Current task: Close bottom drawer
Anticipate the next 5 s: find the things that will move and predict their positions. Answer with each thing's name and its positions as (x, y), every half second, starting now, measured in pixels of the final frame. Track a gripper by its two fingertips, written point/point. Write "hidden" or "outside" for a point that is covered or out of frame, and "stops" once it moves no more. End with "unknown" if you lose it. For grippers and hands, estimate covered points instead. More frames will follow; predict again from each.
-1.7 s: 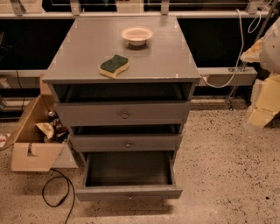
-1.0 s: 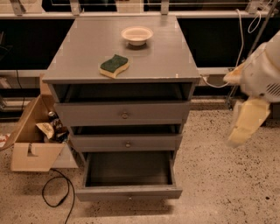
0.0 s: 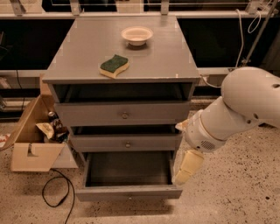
robot gripper with yellow fingers: (176, 183)/(176, 126) (169, 198)/(170, 146) (158, 205)/(162, 158) (150, 207)/(156, 164) (151, 209)/(155, 167) (152, 208)/(154, 175) (152, 202)/(153, 189) (154, 199)/(154, 194) (154, 200)/(154, 196) stops

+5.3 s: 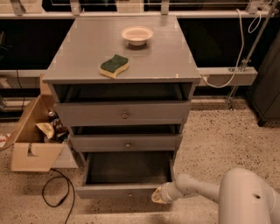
grey bottom drawer: (129, 173) (129, 172) (129, 169) (129, 167) (129, 167) (129, 166) (129, 164) (129, 162) (129, 160) (129, 157) (129, 156)
robot gripper with yellow fingers: (152, 199)/(153, 196) (152, 195)/(153, 192) (152, 191)/(153, 188) (152, 188)/(152, 186) (152, 188)/(152, 185) (152, 187)/(153, 184) (153, 185)/(154, 182) (154, 182)/(154, 179) (155, 177)/(156, 175) (157, 173)/(157, 171) (157, 170)/(158, 168)

